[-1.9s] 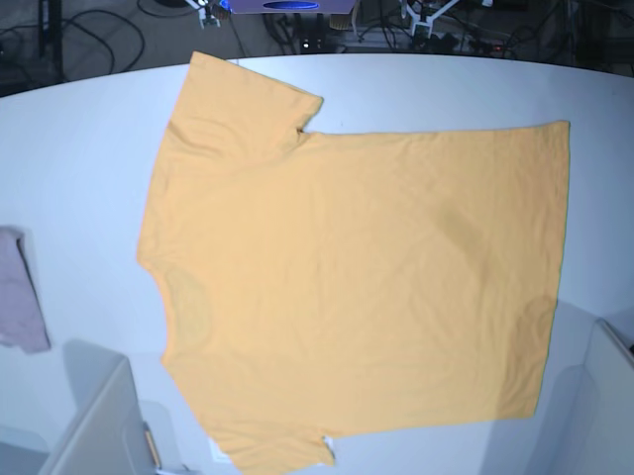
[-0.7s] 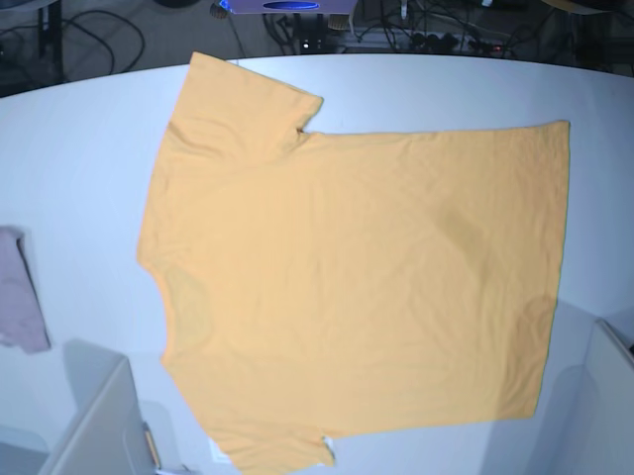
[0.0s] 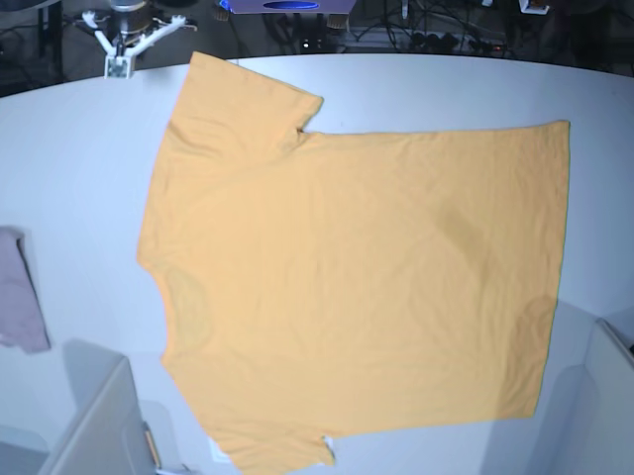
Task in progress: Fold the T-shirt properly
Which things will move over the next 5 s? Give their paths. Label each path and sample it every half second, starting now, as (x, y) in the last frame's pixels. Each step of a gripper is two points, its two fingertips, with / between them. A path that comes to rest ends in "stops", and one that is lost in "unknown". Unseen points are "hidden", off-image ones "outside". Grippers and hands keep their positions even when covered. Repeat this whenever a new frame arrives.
robot's left gripper: (513, 41)/(513, 41) (529, 87)/(529, 87) (581, 102)/(535, 109) (588, 112)/(555, 120) (589, 105)/(561, 117) (577, 117)/(554, 134) (567, 135)/(546, 150) (560, 136)/(543, 151) (550, 122)/(536, 134) (547, 105)/(537, 117) (571, 108)/(561, 121)
robot's right gripper: (136, 62)/(136, 62) (168, 135)/(158, 131) (163, 145)/(145, 130) (193, 136)/(175, 123) (197, 119)/(197, 119) stops

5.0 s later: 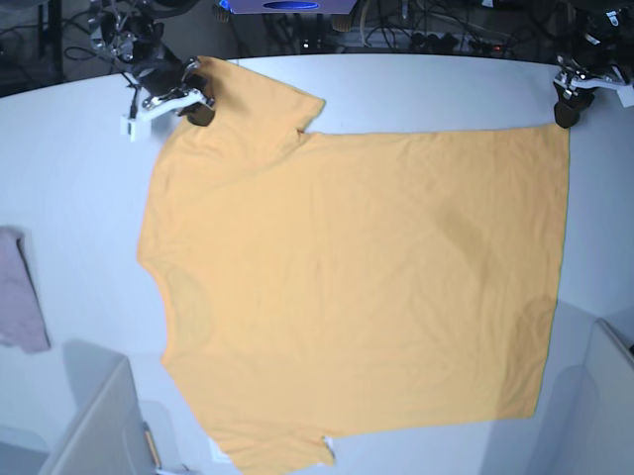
yellow T-shirt: (342, 272) (342, 272) (342, 272) (343, 270) (344, 263) (346, 256) (352, 262) (356, 280) (354, 293) (353, 299) (352, 302)
robot's left gripper: (571, 108)/(561, 121) (569, 126)/(560, 141) (560, 136)/(552, 150) (546, 138)/(546, 139) (562, 121)/(562, 122) (570, 134)/(570, 135) (570, 163)/(569, 164) (576, 182)/(575, 183) (569, 206)/(568, 206) (560, 225)/(559, 225) (549, 231)/(548, 231)
robot's right gripper: (200, 122)/(200, 122) (201, 121)/(200, 121) (201, 121)/(200, 121) (201, 118)/(200, 118) (203, 96)/(202, 96) (198, 116)/(198, 116) (209, 175)/(209, 174) (216, 238)/(216, 238) (208, 259)/(208, 259) (203, 280)/(203, 280) (205, 295)/(205, 295)

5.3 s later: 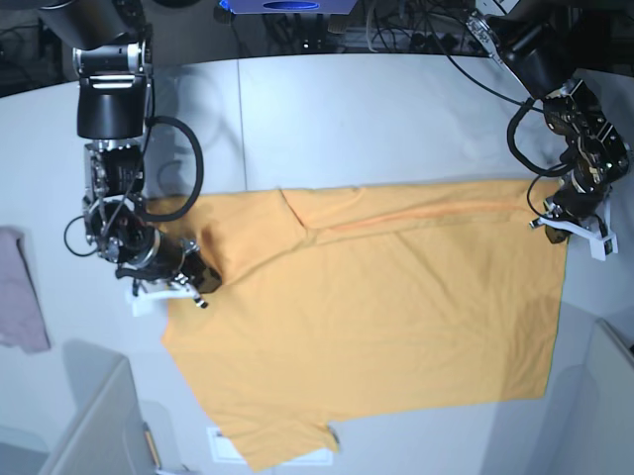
yellow T-shirt: (352, 303) (352, 303) (352, 303) (352, 303) (352, 303) (352, 303) (352, 303) (352, 302) (357, 296) (362, 268) (357, 229)
robot's left gripper: (550, 237)/(550, 238) (548, 242)/(547, 242) (549, 247)/(537, 252) (620, 243)/(588, 267) (600, 156)/(574, 179) (582, 165)/(560, 189) (567, 188)/(547, 213) (556, 191)/(549, 198) (570, 206)/(569, 207) (563, 158)/(562, 159) (565, 106)/(564, 107)
robot's right gripper: (210, 292)/(210, 292) (215, 300)/(215, 300) (216, 306)/(207, 292) (146, 286)/(137, 271) (158, 209)/(146, 178) (166, 223)/(154, 193) (163, 225)/(151, 196) (155, 217)/(150, 204) (159, 210)/(159, 209) (143, 177)/(142, 176) (142, 125)/(141, 124)

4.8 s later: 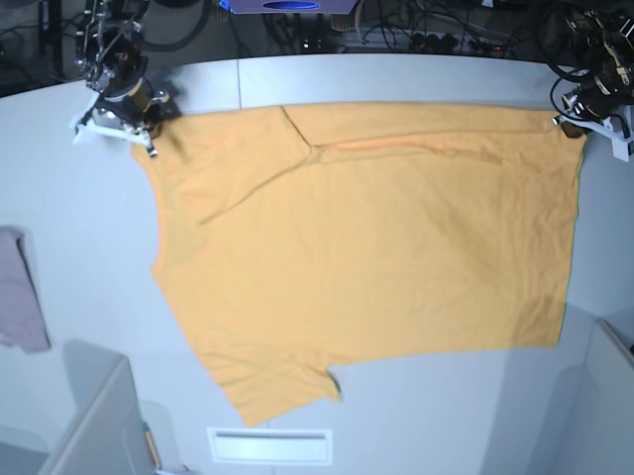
yellow T-shirt: (357, 239) (358, 214) (357, 209) stops
robot's left gripper: (566, 131)/(565, 131) (565, 96)/(563, 97) (564, 89)/(563, 89) (564, 89)/(563, 89) (615, 79)/(591, 97) (622, 153)/(612, 160) (601, 165)/(601, 165) (602, 165)/(602, 165) (601, 167)/(601, 167) (619, 210)/(578, 228) (601, 278)/(563, 297)
robot's right gripper: (142, 140)/(142, 139) (143, 111)/(143, 110) (142, 102)/(142, 101) (146, 100)/(146, 99) (137, 108)/(128, 87) (133, 216)/(123, 195) (156, 309)/(143, 291) (186, 341)/(161, 323) (215, 343)/(192, 331) (200, 335)/(199, 334) (198, 333)/(197, 333)

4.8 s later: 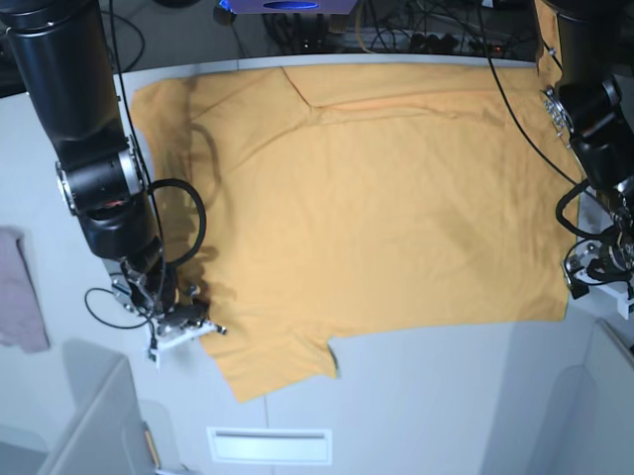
yellow T-shirt: (357, 208) (357, 208) (353, 208) (353, 208) (354, 207) (354, 200) (352, 188) (349, 176) (346, 164) (344, 152) (340, 143)
robot's left gripper: (608, 265)/(569, 283) (590, 286)/(550, 300) (573, 283)/(533, 297) (554, 288)/(553, 288) (564, 300)/(563, 300) (576, 279)/(575, 279) (579, 262)/(578, 262) (591, 247)/(590, 248) (576, 215)/(575, 215) (581, 206)/(580, 206) (575, 175)/(573, 175)
robot's right gripper: (199, 333)/(198, 333) (199, 333)/(198, 333) (189, 330)/(188, 330) (187, 329)/(186, 329) (198, 339)/(197, 338) (188, 329)/(187, 328) (176, 307)/(175, 306) (164, 290)/(164, 290) (153, 263)/(152, 262) (139, 231)/(138, 231) (135, 193)/(134, 193)

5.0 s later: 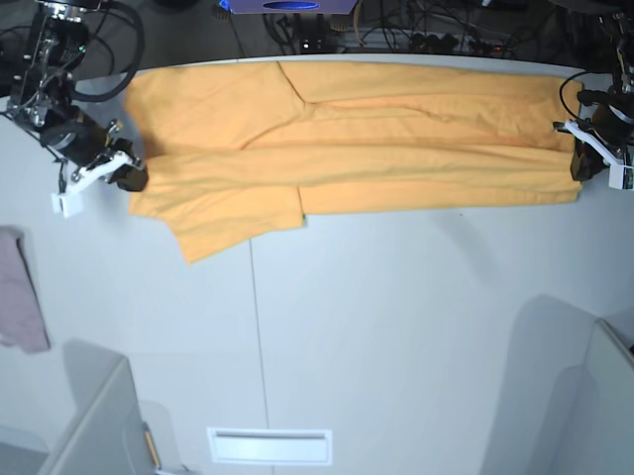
yellow T-shirt: (340, 143) (337, 134) (335, 125) (332, 117) (332, 117) (333, 117) (336, 117) (340, 149) (346, 195) stops
robot's left gripper: (575, 175)/(573, 175) (567, 153)/(566, 153) (573, 138)/(572, 138) (569, 116)/(568, 115) (560, 116)/(559, 116) (577, 131)/(546, 123) (540, 134)/(539, 134) (545, 179)/(545, 179) (560, 219)/(559, 219) (584, 192)/(583, 192) (583, 184)/(582, 184)
robot's right gripper: (135, 193)/(134, 193) (120, 167)/(120, 167) (128, 160)/(127, 159) (114, 144)/(113, 144) (132, 119)/(131, 119) (124, 121)/(113, 117) (168, 132)/(168, 132) (162, 185)/(162, 185) (143, 235)/(143, 235) (168, 246)/(147, 239) (179, 241)/(157, 235)

